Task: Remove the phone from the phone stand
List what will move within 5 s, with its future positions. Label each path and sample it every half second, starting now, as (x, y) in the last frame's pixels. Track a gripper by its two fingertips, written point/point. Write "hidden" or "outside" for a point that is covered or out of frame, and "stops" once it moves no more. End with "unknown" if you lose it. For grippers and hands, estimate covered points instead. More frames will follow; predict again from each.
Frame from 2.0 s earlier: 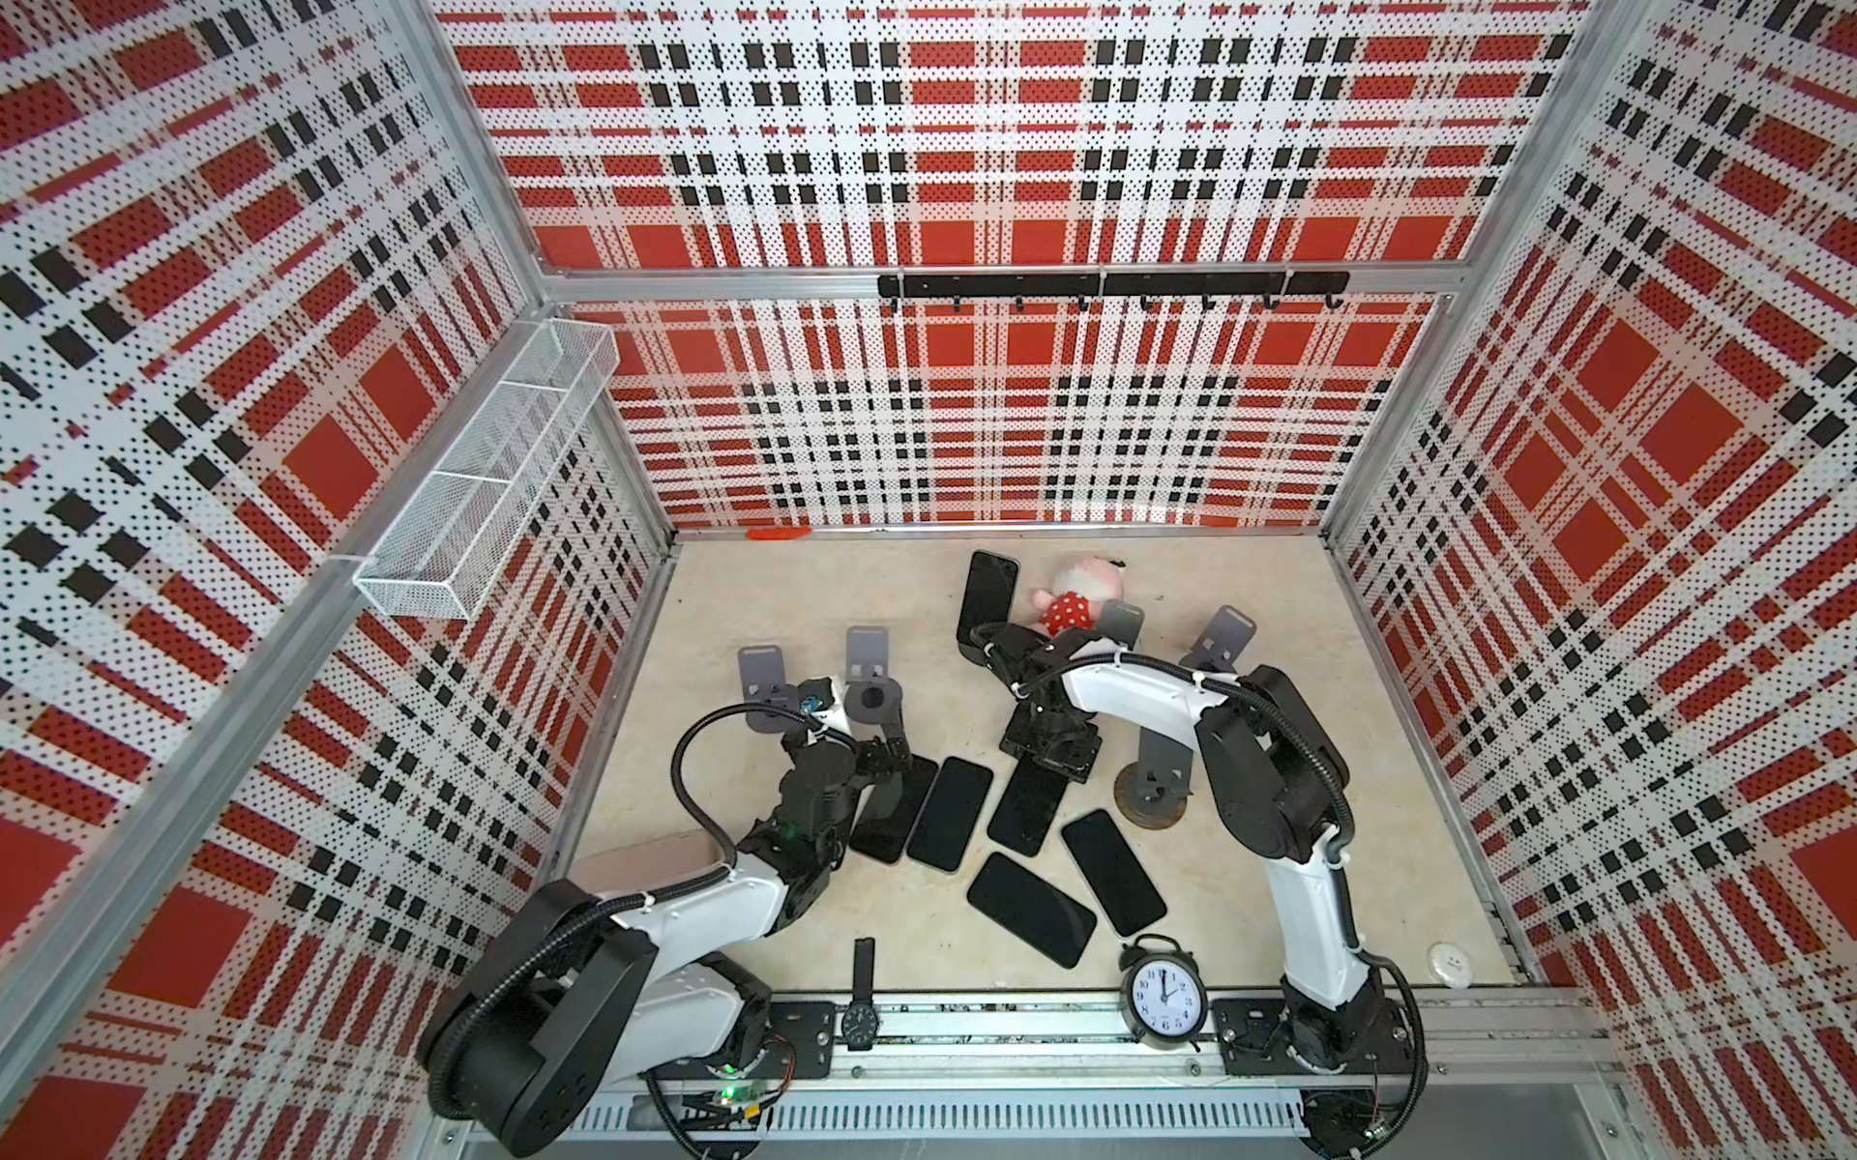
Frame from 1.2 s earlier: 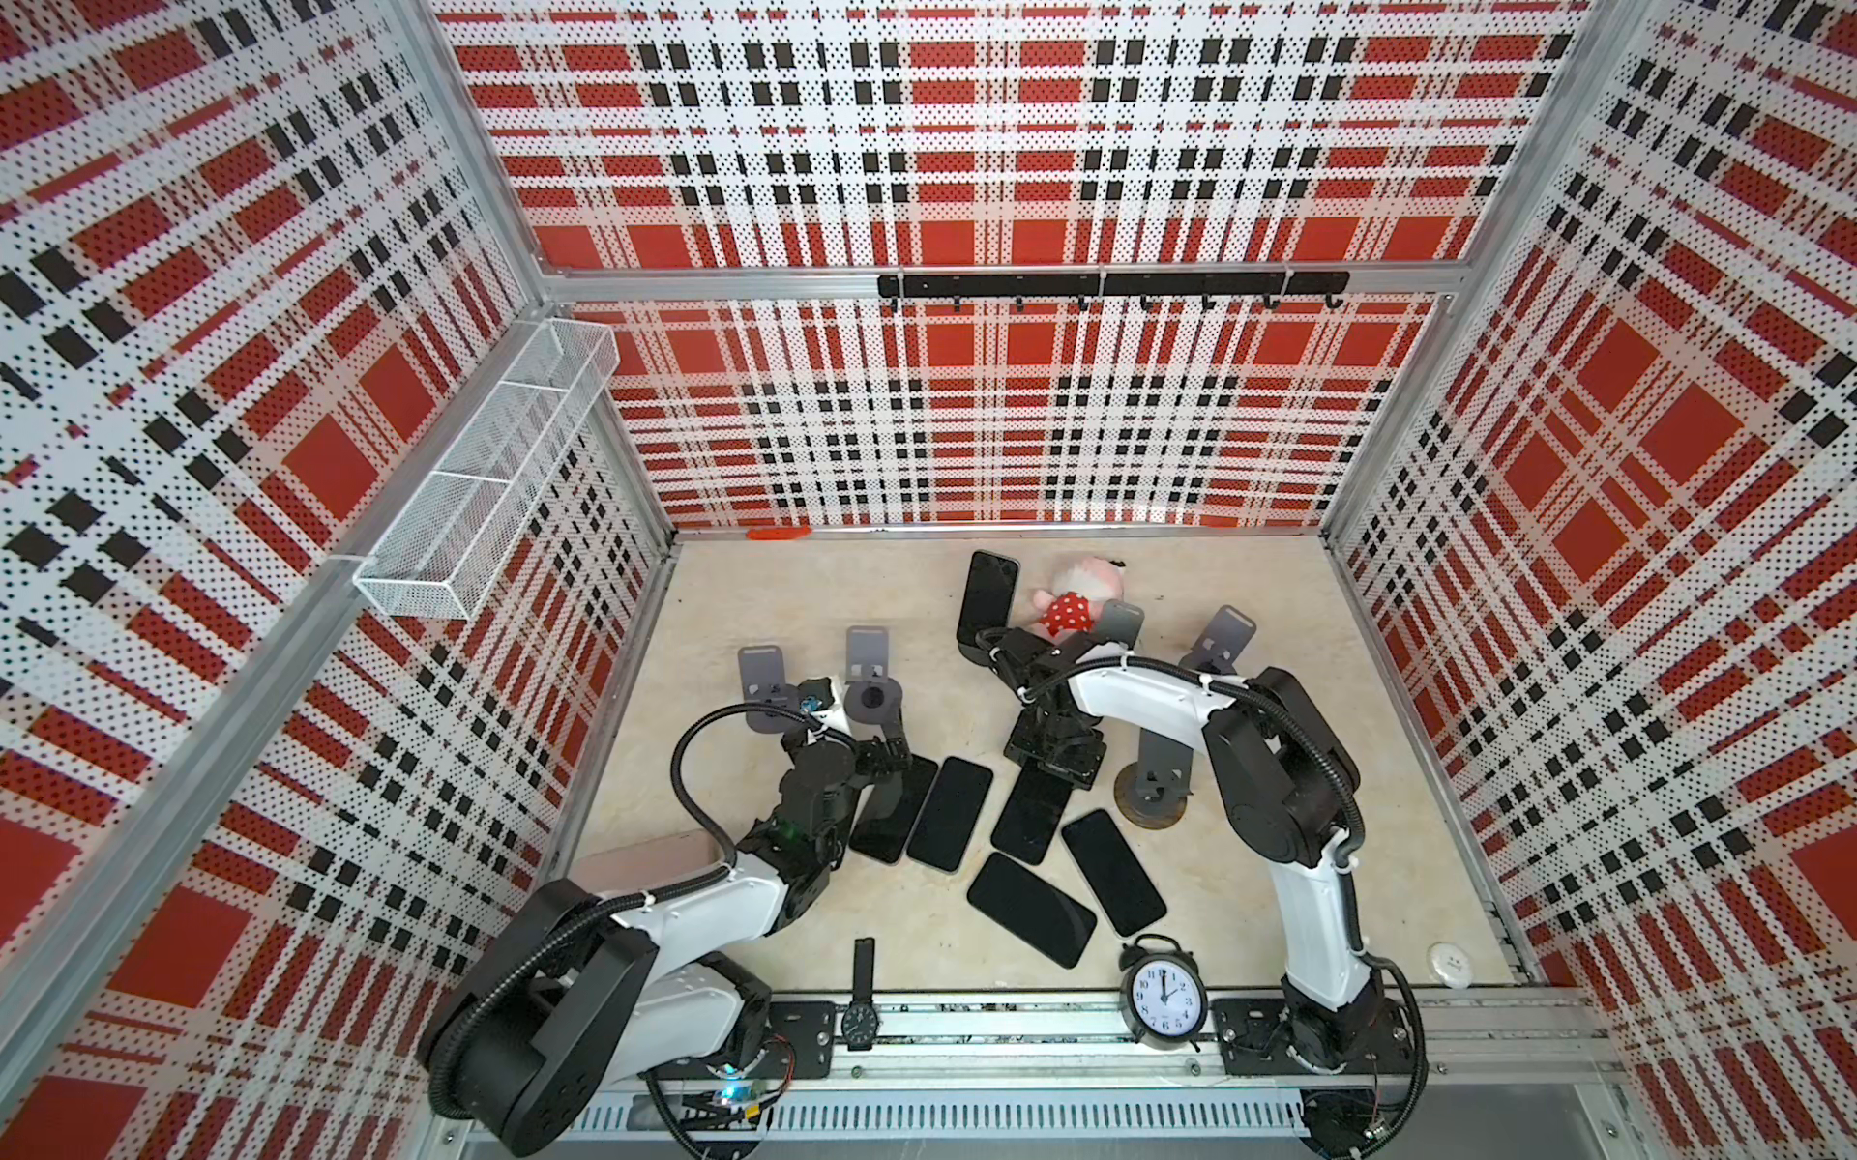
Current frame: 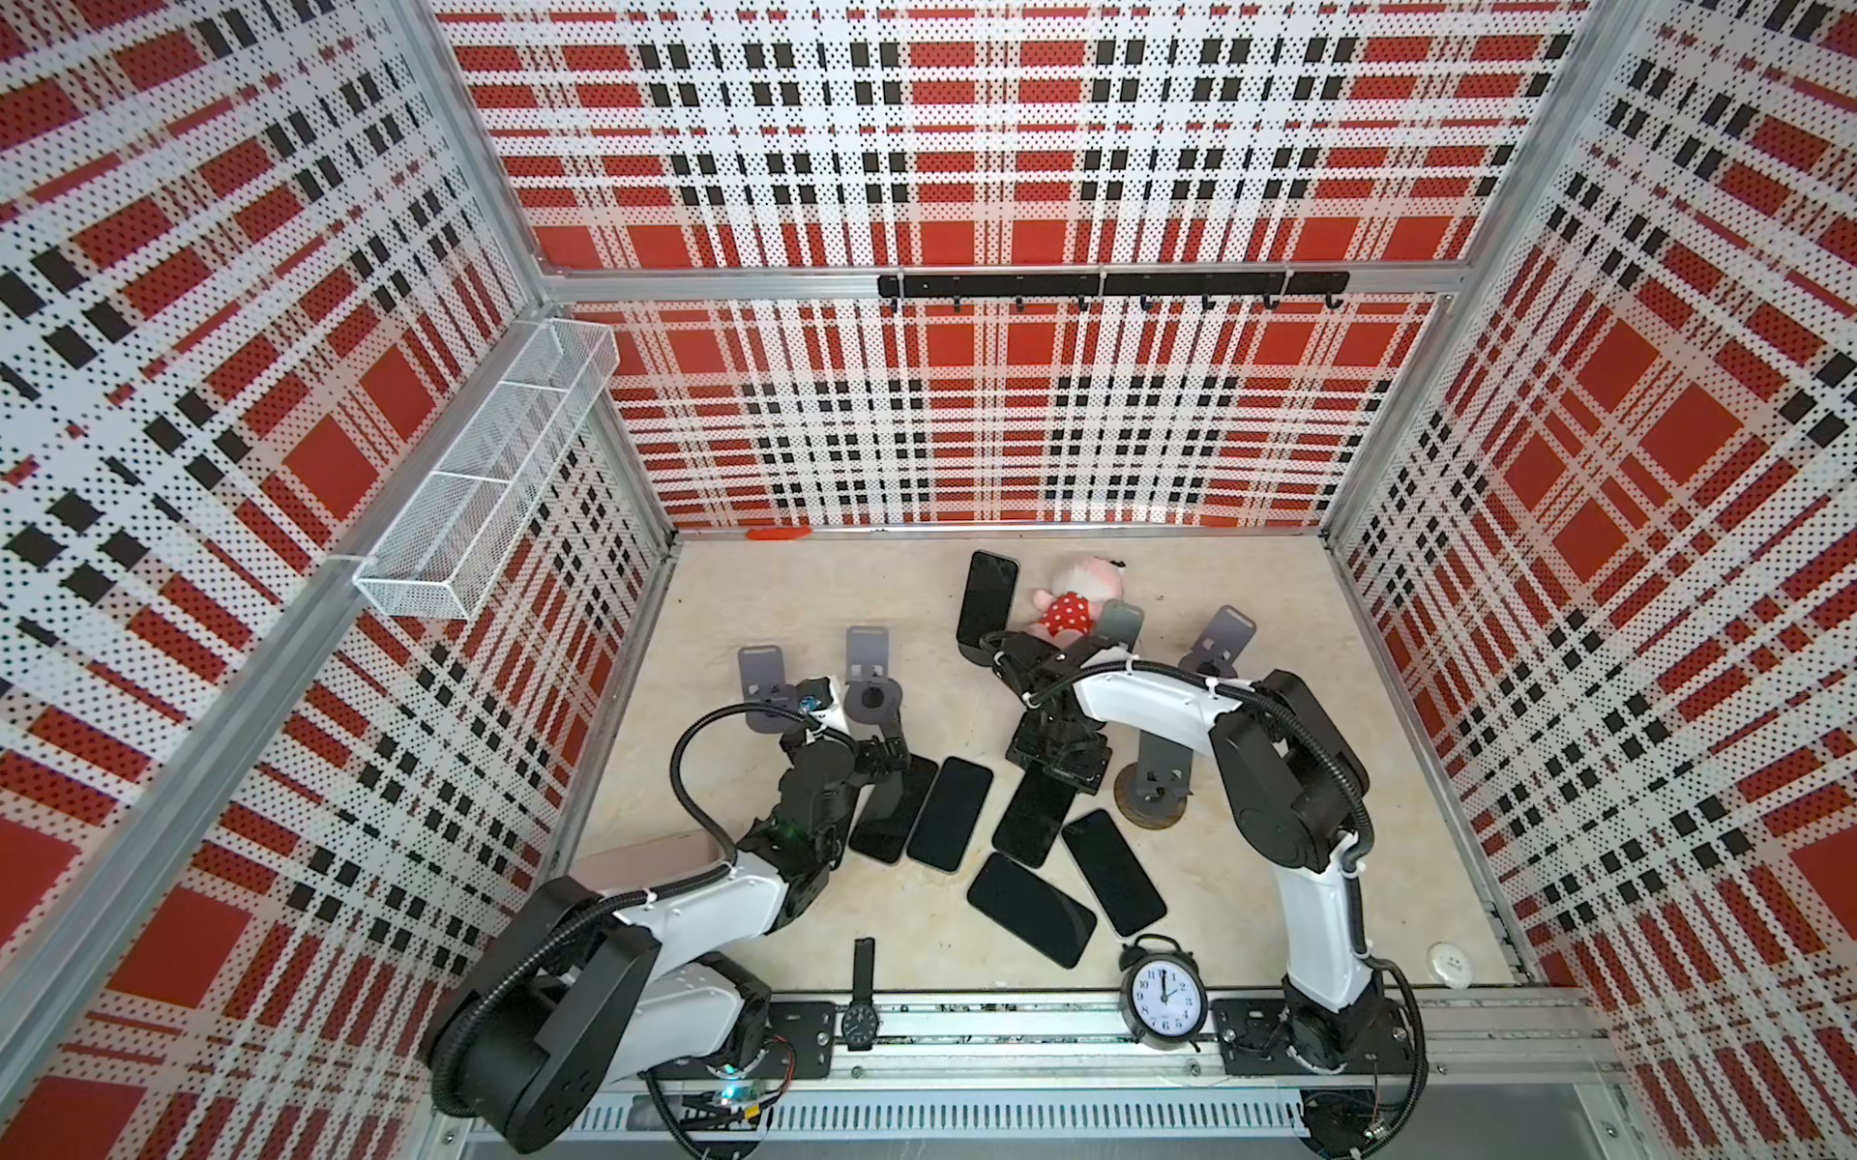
robot's left gripper: (824, 711)/(894, 704) (828, 712)/(898, 706) (880, 667)/(953, 669) (940, 595)/(1015, 603) (960, 544)/(1025, 548) (959, 540)/(1019, 552) (967, 558)/(1023, 572) stops
robot's right gripper: (1028, 768)/(1080, 790) (1025, 763)/(1081, 785) (1061, 645)/(1126, 679) (1146, 631)/(1226, 662) (1199, 625)/(1273, 658) (1193, 628)/(1266, 660) (1188, 632)/(1262, 664) (1184, 630)/(1257, 662) stops

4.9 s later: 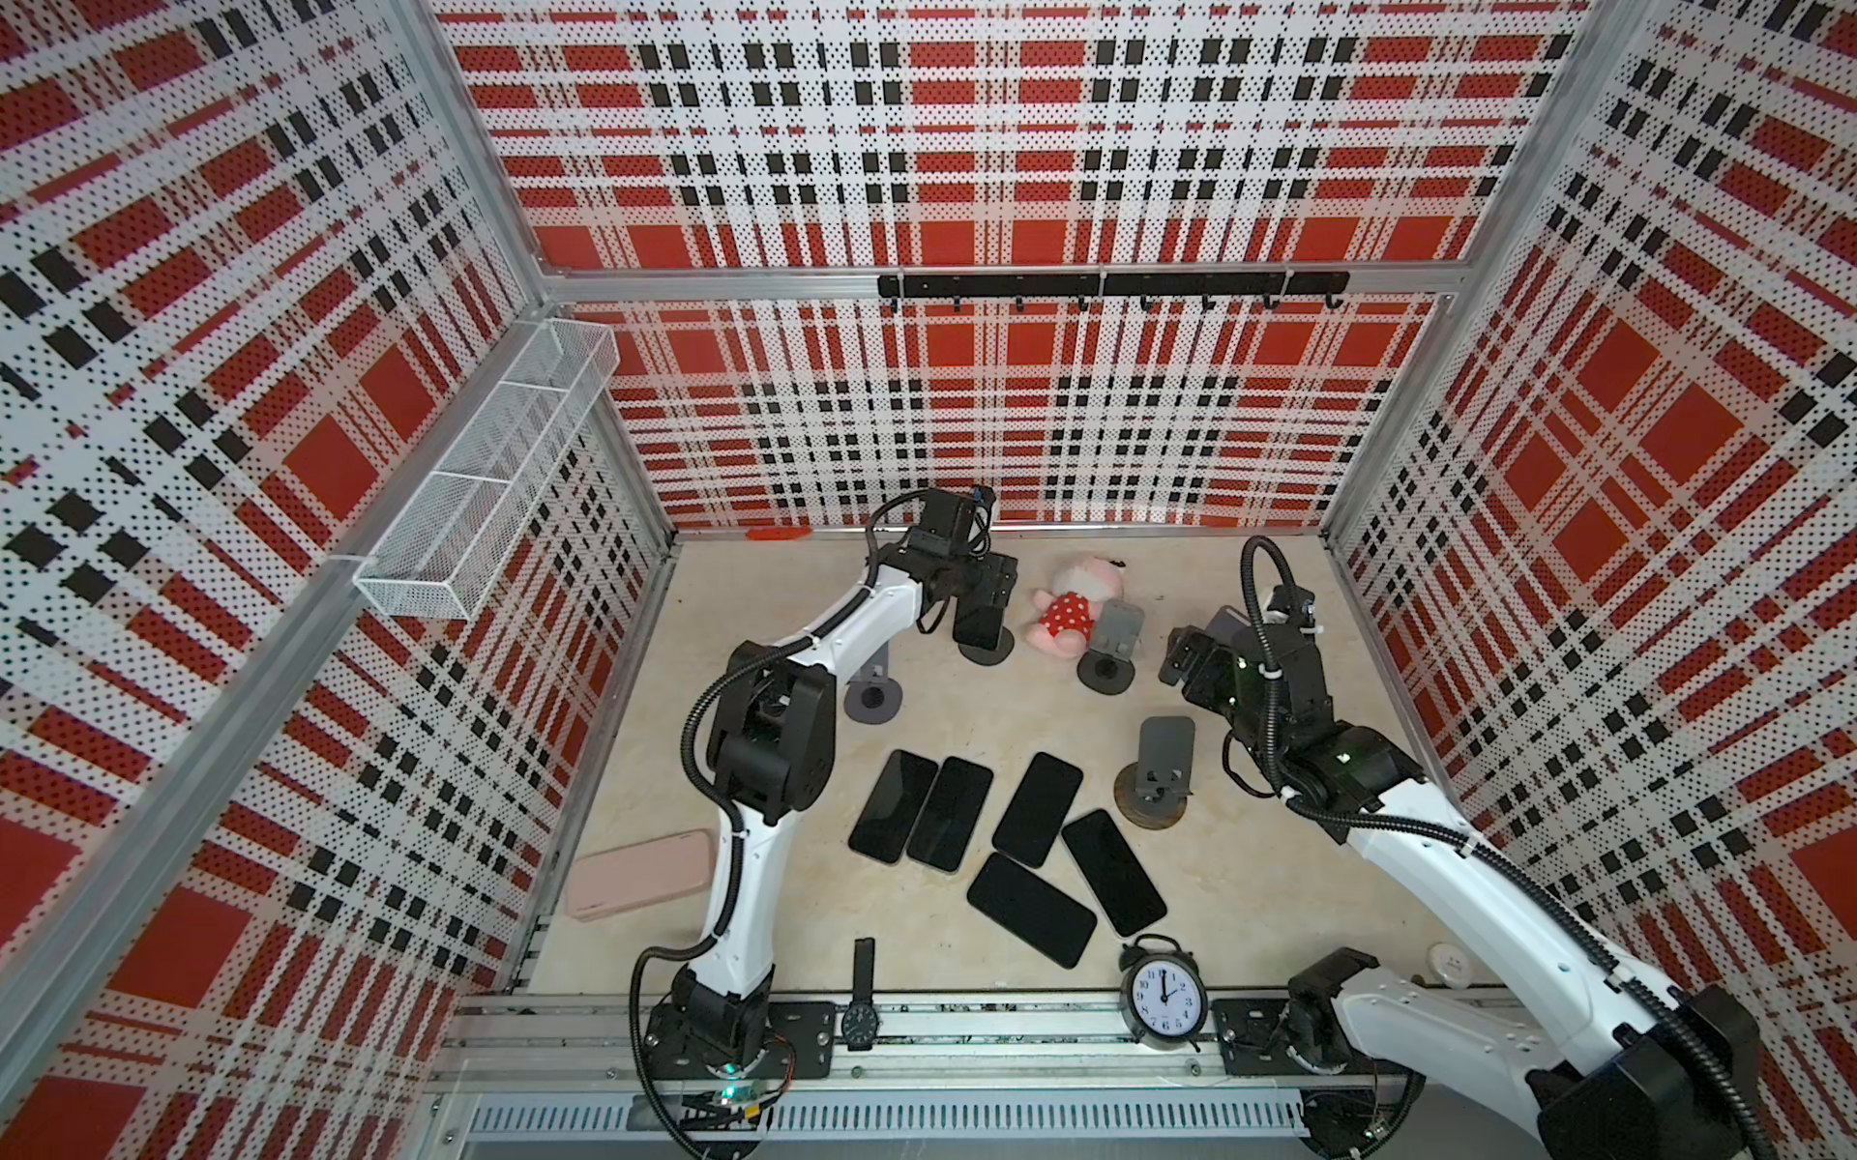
robot's left gripper: (970, 566)/(1018, 579) (976, 566)/(1021, 579) (975, 568)/(1019, 580) (970, 565)/(1010, 577) (962, 556)/(1003, 567) (926, 565)/(974, 575) (846, 632)/(896, 627) (820, 702)/(875, 692) (800, 694)/(858, 683) stops
robot's right gripper: (1175, 634)/(1247, 665) (1168, 638)/(1238, 669) (1150, 650)/(1217, 679) (1139, 651)/(1204, 678) (1133, 647)/(1198, 673) (1058, 616)/(1127, 617) (991, 579)/(1057, 566) (969, 555)/(1032, 537) (966, 560)/(1028, 541) stops

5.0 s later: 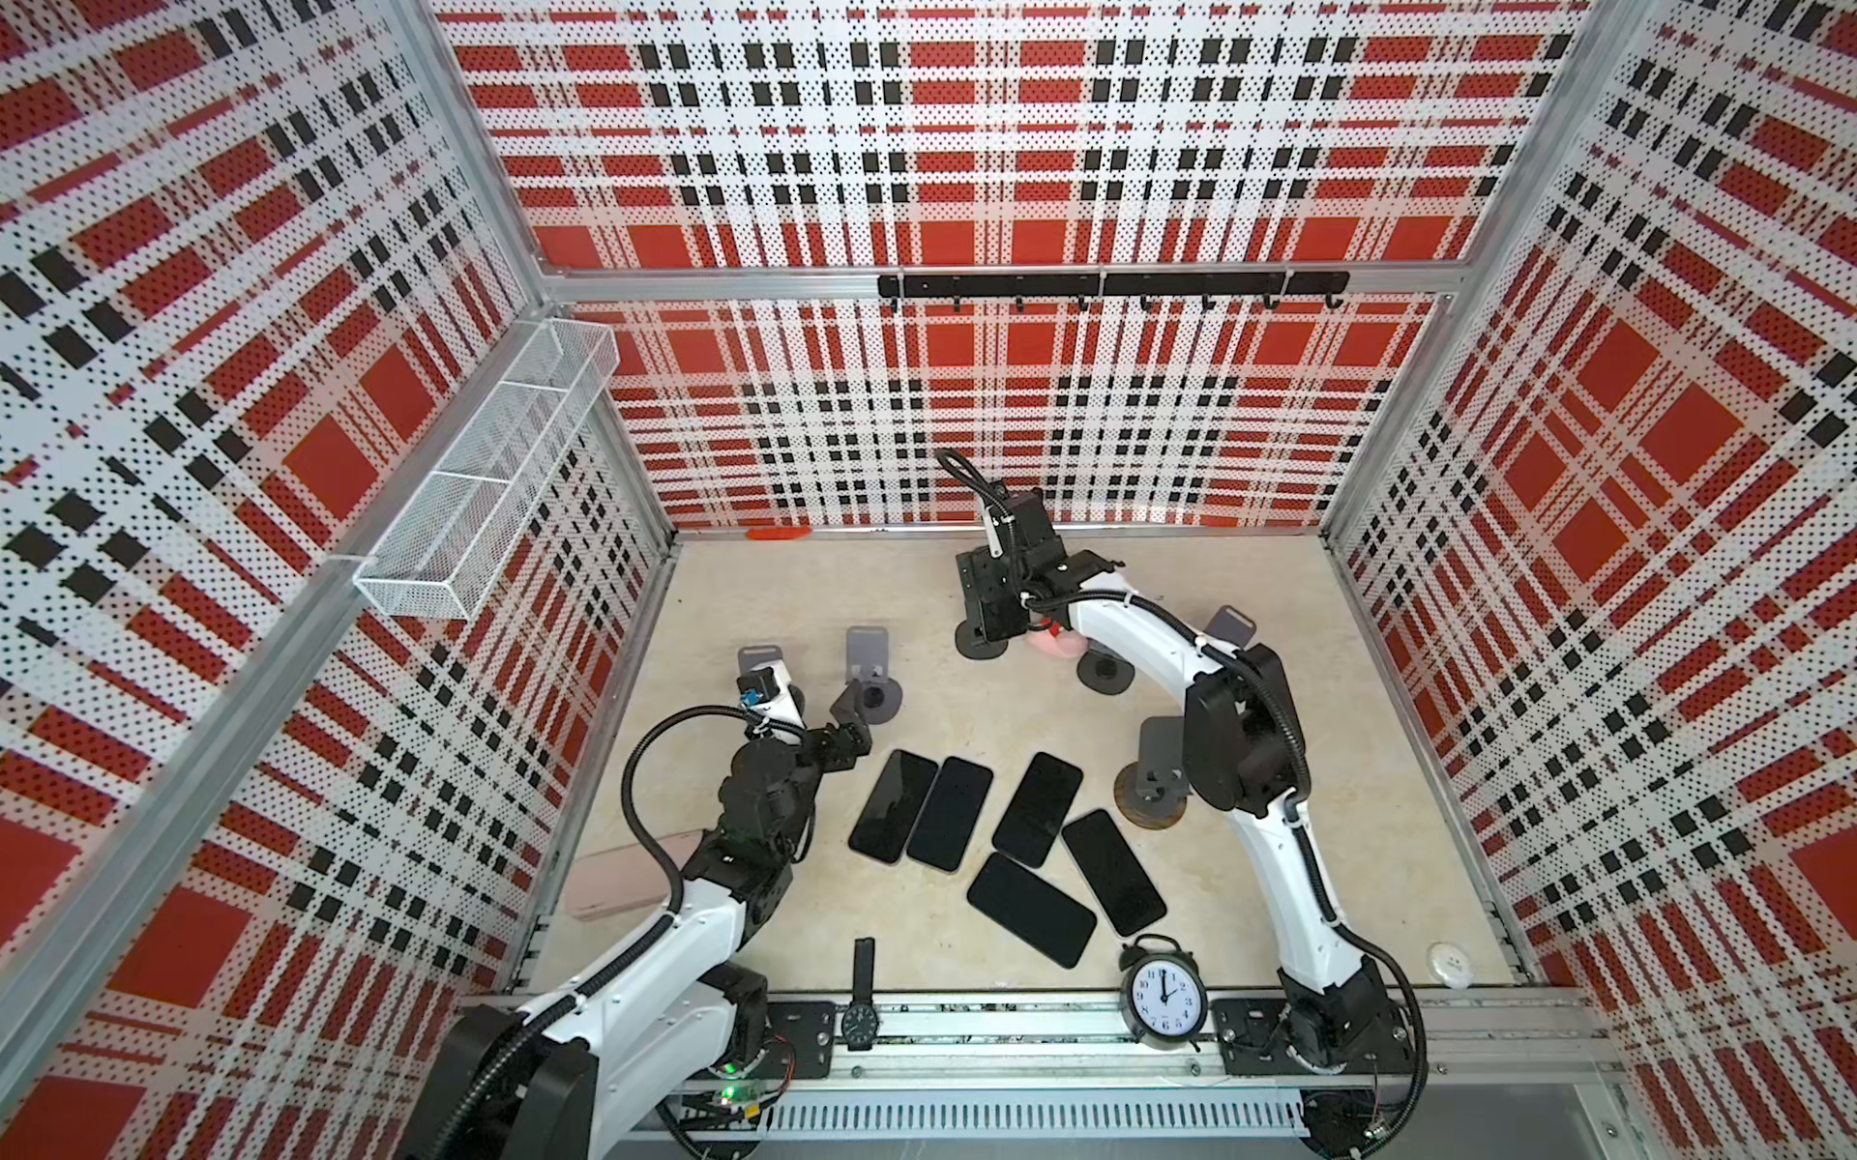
black phone: (992, 594) (995, 592) (995, 592) (1004, 581) (1015, 594) (1028, 625) (1004, 666) (986, 697) (992, 711) (998, 723) (1002, 732)
robot's right gripper: (963, 567)/(1018, 551) (968, 563)/(1015, 551) (969, 563)/(1015, 551) (975, 550)/(1023, 539) (983, 557)/(1033, 547) (1005, 585)/(1054, 573) (950, 641)/(992, 614) (942, 676)/(979, 644) (947, 695)/(983, 663) (945, 707)/(979, 674) (949, 723)/(981, 688)

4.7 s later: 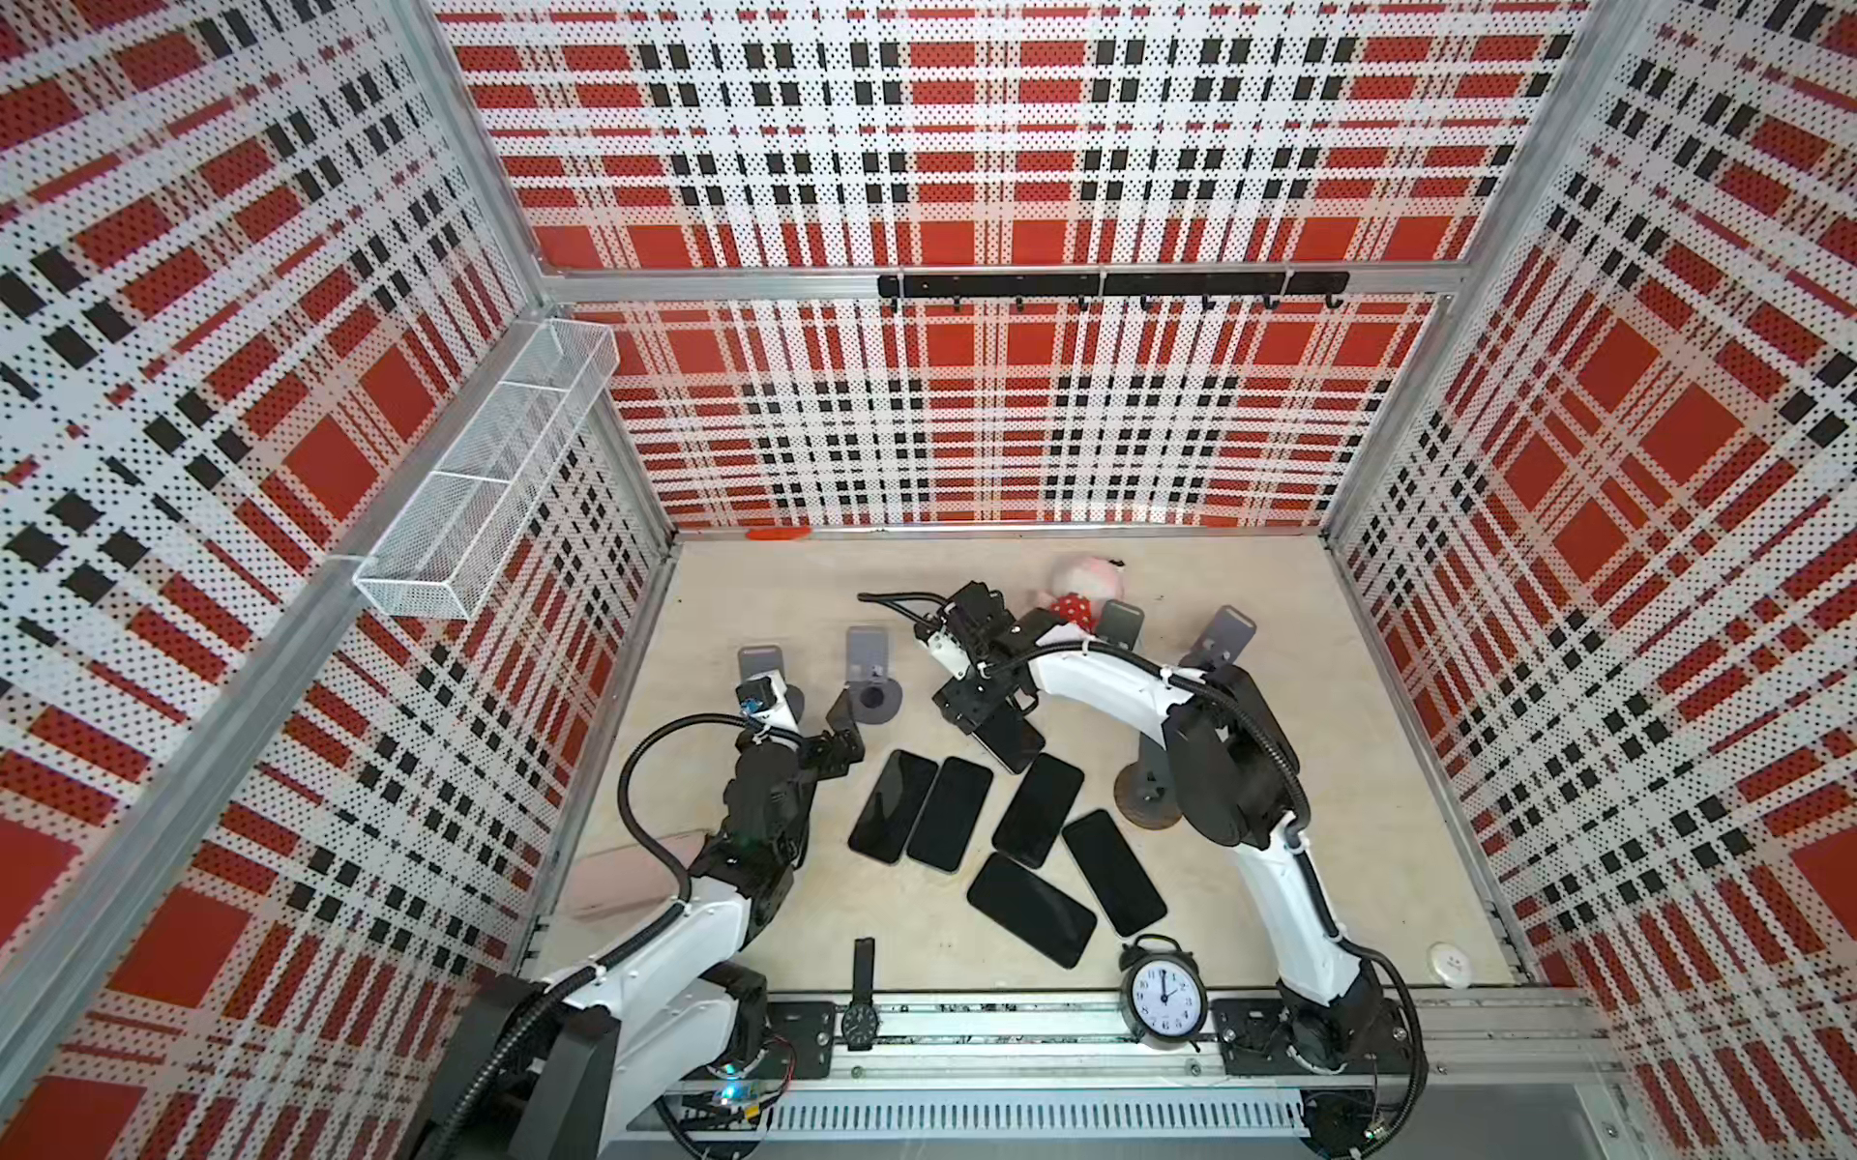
robot's left gripper: (783, 708)/(846, 695) (786, 712)/(849, 698) (789, 711)/(852, 699) (792, 712)/(855, 700) (793, 712)/(856, 701) (793, 711)/(856, 700) (770, 701)/(840, 684) (696, 696)/(765, 657) (687, 700)/(757, 662) (702, 691)/(778, 671) (723, 684)/(798, 675)
robot's right gripper: (947, 717)/(980, 683) (954, 731)/(987, 697) (952, 734)/(984, 700) (945, 738)/(978, 703) (944, 738)/(977, 702) (938, 732)/(975, 696) (998, 658)/(1055, 613) (1210, 627)/(1282, 628) (1296, 670)/(1357, 711) (1242, 677)/(1314, 692) (1221, 668)/(1294, 675)

